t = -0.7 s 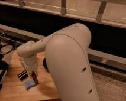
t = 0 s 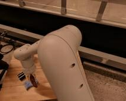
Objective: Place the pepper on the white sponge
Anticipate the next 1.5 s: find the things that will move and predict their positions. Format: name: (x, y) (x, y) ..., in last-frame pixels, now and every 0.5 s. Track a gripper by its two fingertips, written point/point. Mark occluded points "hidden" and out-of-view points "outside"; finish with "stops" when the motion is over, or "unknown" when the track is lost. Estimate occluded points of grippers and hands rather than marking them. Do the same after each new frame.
dark red pepper: (33, 81) (33, 81) (31, 77) (31, 78)
robot's right gripper: (31, 81)/(35, 79) (31, 81)/(35, 80) (28, 77)/(32, 76) (27, 77)/(35, 76)

